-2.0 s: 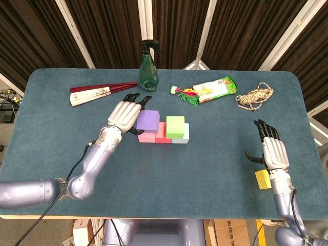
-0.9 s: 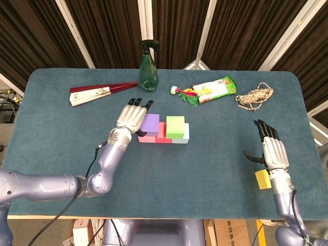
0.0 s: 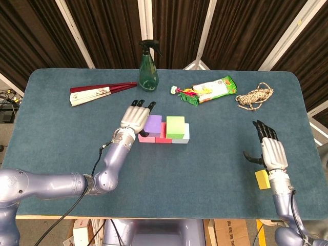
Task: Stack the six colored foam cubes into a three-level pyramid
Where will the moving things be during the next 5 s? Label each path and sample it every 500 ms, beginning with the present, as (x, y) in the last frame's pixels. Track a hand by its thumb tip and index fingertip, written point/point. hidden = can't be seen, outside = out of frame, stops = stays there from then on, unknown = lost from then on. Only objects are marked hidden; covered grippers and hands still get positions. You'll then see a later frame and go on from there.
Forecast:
left robot hand: (149, 134)/(155, 103) (149, 134)/(156, 102) (151, 134)/(157, 101) (152, 134)/(158, 102) (154, 135)/(159, 103) (154, 135)/(159, 103) (155, 134)/(160, 103) (155, 135)/(160, 103) (154, 137)/(160, 104) (155, 138)/(161, 105) (157, 139)/(164, 106)

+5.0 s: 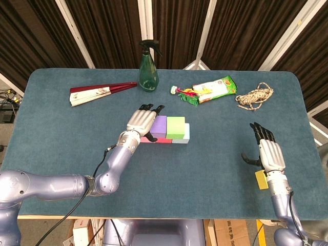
left robot hand: (157, 139)/(164, 106) (156, 139)/(163, 107) (155, 139)/(161, 107) (149, 138)/(154, 105) (139, 135)/(142, 101) (136, 140)/(140, 106) (142, 143)/(147, 109) (148, 145)/(154, 111) (146, 144)/(151, 110) (138, 140)/(141, 106) (121, 134)/(121, 96)

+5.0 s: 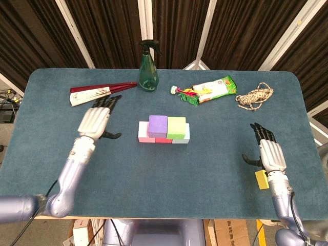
yellow foam cube: (266, 179) (266, 179) (266, 179) (266, 179) (266, 179) (266, 177) (255, 164) (233, 138) (196, 129) (179, 117) (172, 118)
left robot hand: (121, 134)/(121, 96) (86, 148)/(79, 109) (79, 154)/(72, 114) (80, 154)/(72, 114) (81, 155)/(73, 114) (81, 155)/(73, 114) (80, 154)/(72, 113) (78, 152)/(68, 111) (74, 149)/(63, 108) (69, 146)/(56, 105) (68, 144)/(55, 104)
right robot hand: (242, 154)/(251, 124) (250, 161)/(256, 130) (258, 181)/(258, 150) (262, 188)/(259, 157) (270, 191)/(265, 160) (269, 188)/(264, 164) (257, 175)/(254, 153) (235, 149)/(233, 125) (197, 140)/(193, 115) (177, 129)/(175, 104) (170, 130)/(167, 104)

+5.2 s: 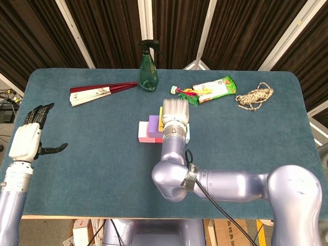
right robot hand: (167, 130)/(164, 105) (165, 131)/(162, 106) (165, 131)/(162, 107) (165, 131)/(162, 106) (167, 131)/(166, 104) (167, 132)/(166, 100) (165, 133)/(163, 100) (163, 134)/(161, 99) (162, 135)/(158, 98) stops

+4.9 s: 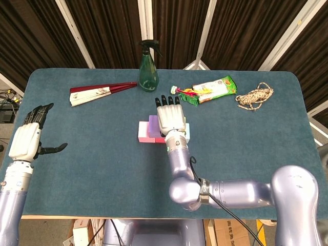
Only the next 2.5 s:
left robot hand: (67, 143)/(53, 104) (68, 143)/(54, 104) (67, 143)/(54, 104) (68, 144)/(54, 104) (62, 152)/(49, 113) (47, 168)/(34, 131)
right robot hand: (162, 135)/(157, 98) (161, 134)/(155, 97) (160, 136)/(155, 100) (176, 136)/(172, 102) (219, 147)/(219, 112) (262, 174)/(266, 141)

